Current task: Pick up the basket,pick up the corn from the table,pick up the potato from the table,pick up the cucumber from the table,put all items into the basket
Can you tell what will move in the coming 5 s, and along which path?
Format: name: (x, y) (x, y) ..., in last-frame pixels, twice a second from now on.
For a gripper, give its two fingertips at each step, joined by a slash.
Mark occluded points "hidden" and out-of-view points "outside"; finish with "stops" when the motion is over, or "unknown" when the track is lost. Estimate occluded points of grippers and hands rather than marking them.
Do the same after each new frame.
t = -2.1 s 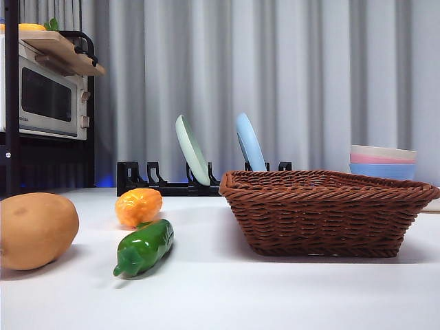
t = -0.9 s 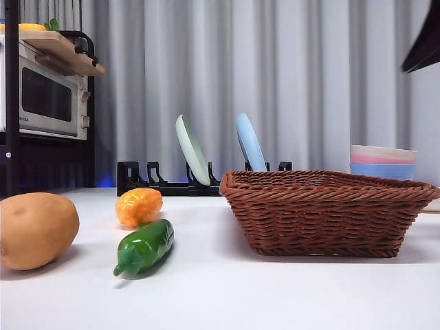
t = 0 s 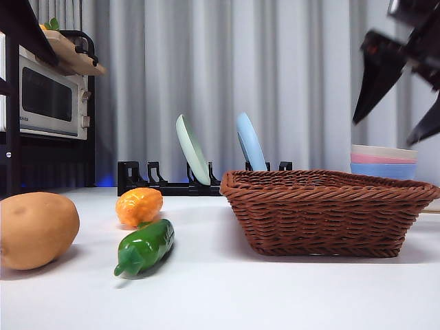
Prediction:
brown wicker basket: (329, 213) (329, 213) (341, 174) (349, 115) (349, 108) (321, 117) (302, 122) stops
yellow corn cob: (139, 208) (139, 208) (139, 208) (139, 208) (138, 188) (176, 64) (237, 50) (280, 110) (274, 115) stops
tan potato: (34, 231) (34, 231) (34, 231) (34, 231) (34, 231) (34, 231) (34, 231) (34, 231) (34, 231) (34, 231) (24, 219)
left gripper: (14, 93)/(56, 64) (11, 96)/(56, 67) (55, 120)/(100, 97) (112, 172)/(154, 164) (119, 188)/(162, 189) (159, 64)/(197, 61) (217, 46)/(264, 39) (255, 100)/(319, 88) outside (4, 162)/(90, 156) (7, 221)/(81, 221)
right gripper: (355, 123)/(408, 144) (347, 193)/(376, 204) (363, 148)/(370, 152) (378, 85)/(385, 90) (382, 77)/(388, 82) (346, 92)/(353, 97) (323, 100)/(330, 104) stops

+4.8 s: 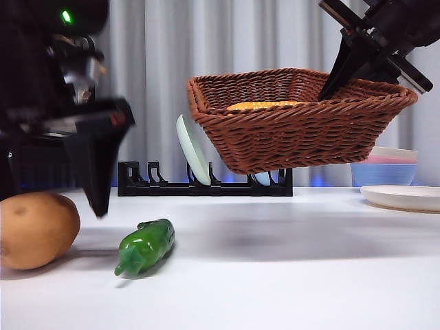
brown wicker basket: (300, 120) (300, 121) (295, 120) (288, 120) (288, 120) (309, 117) (326, 116) (329, 116) (323, 117) (284, 113) (286, 114)
yellow corn cob: (274, 115) (274, 116) (268, 114) (259, 113) (261, 113) (285, 116) (302, 118) (305, 118) (298, 118) (257, 110) (260, 111)
tan potato: (34, 231) (12, 205) hidden (231, 71) (244, 90) (270, 99) (288, 103) (291, 103) (285, 102) (245, 94) (249, 94)
green cucumber: (145, 247) (145, 247) (145, 247) (145, 247) (145, 247) (145, 247) (145, 247) (134, 252) hidden (227, 32) (222, 92)
left gripper: (12, 219)/(101, 217) (0, 223)/(58, 227) outside (212, 78)/(267, 70) outside (63, 79)/(140, 41) (103, 215)/(183, 207) (129, 252)/(162, 262) outside (219, 30)/(244, 31) (212, 76)/(247, 68)
right gripper: (320, 100)/(327, 104) (320, 100)/(326, 104) (314, 99)/(321, 103) (307, 98)/(314, 102) (308, 98)/(315, 102) (330, 97)/(337, 101) (347, 97)/(354, 101) (350, 98)/(357, 102) (344, 97)/(351, 101) (305, 94)/(312, 98) (307, 94)/(314, 98)

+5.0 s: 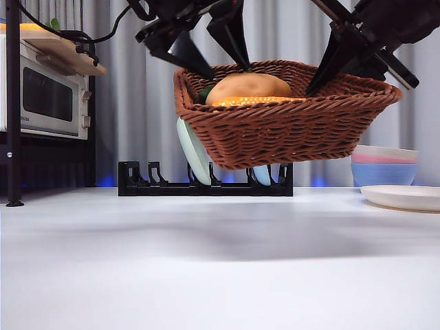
brown wicker basket: (286, 114) (275, 160) (270, 202) (268, 212) stops
yellow corn cob: (260, 111) (246, 147) hidden hidden hidden hidden hidden hidden hidden hidden hidden
tan potato: (249, 94) (245, 139) (244, 179) (242, 188) stops
left gripper: (212, 78)/(247, 69) outside outside outside (0, 34)/(25, 21) outside outside outside outside outside outside
right gripper: (307, 94)/(314, 98) (308, 135)/(317, 139) (294, 134)/(330, 157) (353, 47)/(366, 55) (399, 17)/(403, 21) (420, 37)/(424, 42) (426, 47)/(431, 52) stops

